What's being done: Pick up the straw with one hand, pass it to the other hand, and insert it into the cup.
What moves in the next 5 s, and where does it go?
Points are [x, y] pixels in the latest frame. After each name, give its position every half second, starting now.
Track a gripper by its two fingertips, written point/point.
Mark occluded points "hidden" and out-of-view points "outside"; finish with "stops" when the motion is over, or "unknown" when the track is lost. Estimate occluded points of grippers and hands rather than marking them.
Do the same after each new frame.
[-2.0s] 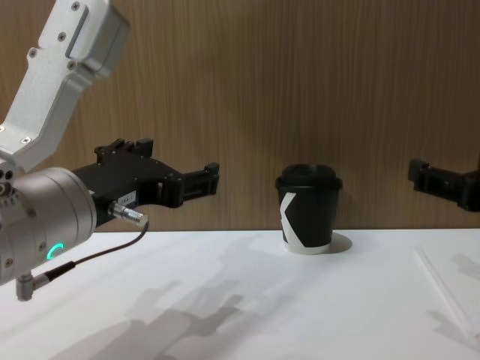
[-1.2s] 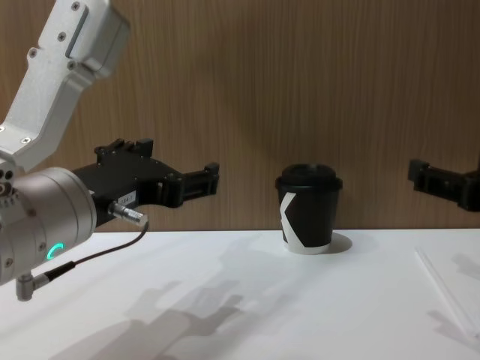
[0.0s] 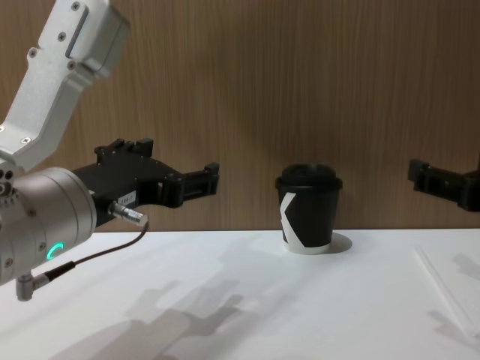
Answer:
right gripper: [413, 170]/[478, 154] [420, 190]/[478, 172] [426, 209]/[478, 189] [430, 237]/[478, 215] [433, 271]/[478, 246] [434, 290]/[478, 262] [431, 300]/[478, 273] [429, 310]/[478, 283] [426, 320]/[478, 293] [435, 317]/[474, 309] [440, 317]/[468, 311]

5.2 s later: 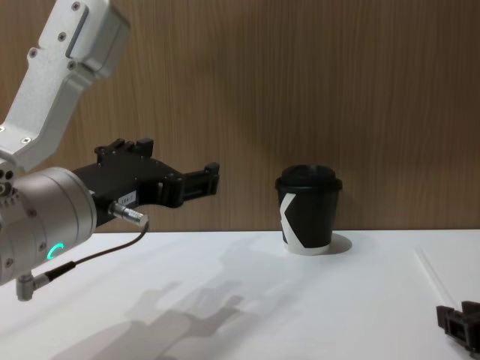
white wrapped straw: [446, 294] [428, 294] [436, 287] [456, 236] [469, 158] [455, 83] [444, 31] [458, 13] [463, 4] [469, 2] [476, 2]
left gripper: [214, 175]/[147, 148] [214, 175]/[147, 148] [214, 175]/[147, 148] [214, 175]/[147, 148] [214, 175]/[147, 148] [214, 175]/[147, 148] [214, 175]/[147, 148] [214, 175]/[147, 148] [214, 175]/[147, 148] [214, 170]/[147, 145] [214, 165]/[148, 140]
right gripper: [443, 317]/[466, 311] [449, 317]/[462, 313] [469, 310]/[472, 308] outside outside outside outside outside [467, 4]/[473, 0] outside outside

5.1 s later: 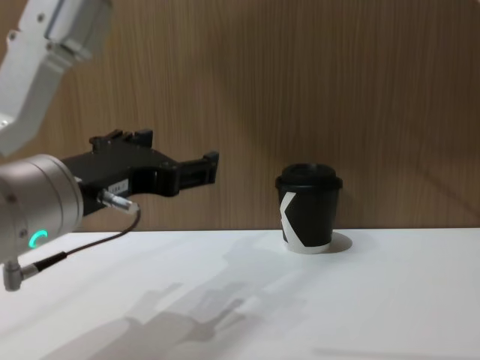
left gripper: [214, 164]/[148, 139] [221, 129]/[156, 115] [243, 78]/[178, 83] [276, 35]/[218, 53] [307, 0]/[255, 18] outside outside outside outside outside outside

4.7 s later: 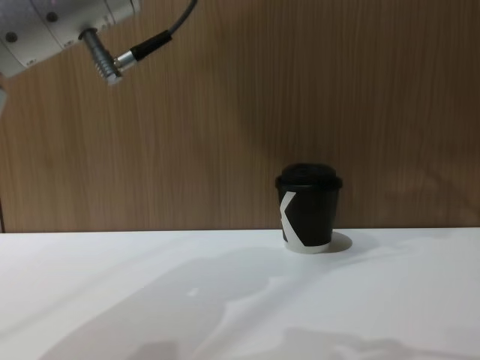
white wrapped straw: hidden hidden [463, 2] [427, 7] [367, 15] [313, 26] [283, 53] [261, 76] [270, 78] [282, 77] [293, 80]
left gripper: outside outside outside outside outside outside outside [266, 62]/[260, 74] [274, 66]/[269, 77] [287, 63]/[281, 73] [298, 66]/[292, 75]

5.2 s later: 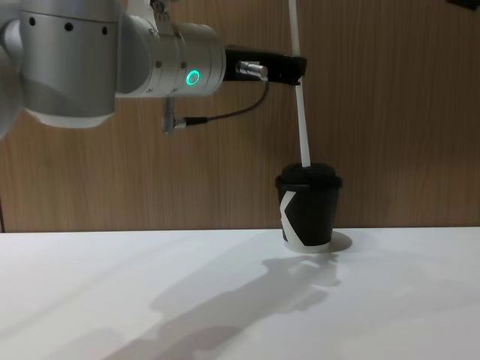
white wrapped straw: [298, 81] [303, 81] [303, 83] [303, 87] [303, 95] [301, 114] [301, 147] [308, 167] stops
left gripper: [303, 67]/[296, 76] [308, 69]/[302, 80] [308, 74]/[302, 85] [308, 79]/[301, 91] [308, 86]/[301, 97] [307, 92]/[298, 97] [313, 96]/[297, 91] [328, 97]/[287, 89] [332, 94]/[277, 87] [325, 89]/[265, 81] [314, 84]/[253, 72]
right gripper: [450, 0]/[469, 0] [450, 0]/[469, 0] [450, 0]/[469, 0] [450, 0]/[469, 0] [450, 0]/[469, 0] [450, 0]/[469, 0] [450, 0]/[469, 0] [450, 0]/[469, 0] [423, 0]/[444, 0] [362, 0]/[384, 0] [293, 0]/[311, 0]

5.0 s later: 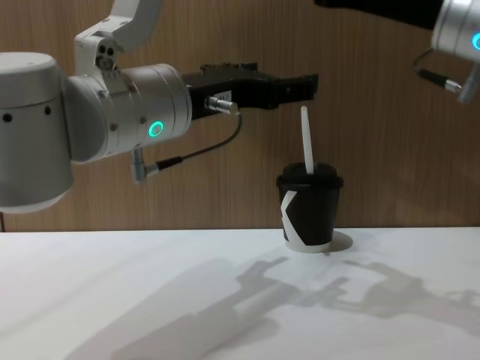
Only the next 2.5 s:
left gripper: [314, 84]/[253, 72] [298, 85]/[234, 70] [287, 83]/[221, 70] [276, 82]/[209, 70] [273, 82]/[206, 70] [272, 82]/[205, 70]

